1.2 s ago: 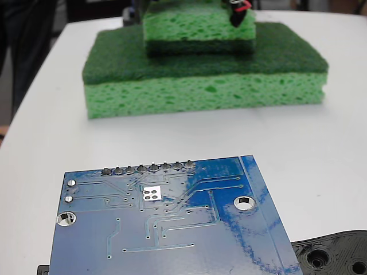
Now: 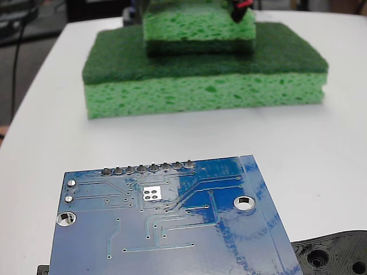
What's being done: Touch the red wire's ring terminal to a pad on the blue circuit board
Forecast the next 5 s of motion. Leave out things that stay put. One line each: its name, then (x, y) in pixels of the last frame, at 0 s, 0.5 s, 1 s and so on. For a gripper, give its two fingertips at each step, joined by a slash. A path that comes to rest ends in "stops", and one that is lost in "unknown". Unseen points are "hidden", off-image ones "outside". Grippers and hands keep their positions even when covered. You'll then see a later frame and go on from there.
red wire with ring terminal: (244, 3) hidden hidden hidden (159, 67) (167, 121) (163, 143) (166, 150) (162, 157) (160, 163) (159, 160)
black robot gripper: (142, 16)/(237, 21) outside outside outside (1, 69)/(148, 45) (6, 111)/(157, 84) (0, 132)/(152, 102) (7, 137)/(155, 111) (6, 142)/(152, 116) (3, 146)/(149, 125) (3, 137)/(150, 118)

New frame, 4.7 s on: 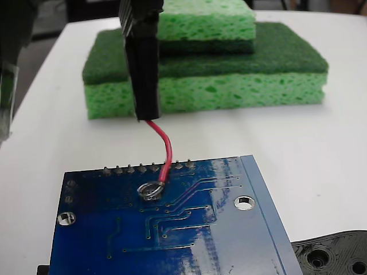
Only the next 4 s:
red wire with ring terminal: (160, 159) (158, 160) (162, 156) (162, 34) hidden (267, 6) (259, 6) stops
black robot gripper: (2, 139)/(148, 119) (3, 136)/(151, 117) (5, 134)/(155, 115) (6, 9)/(158, 14) outside (161, 23)/(256, 24) (153, 22)/(248, 25) stops

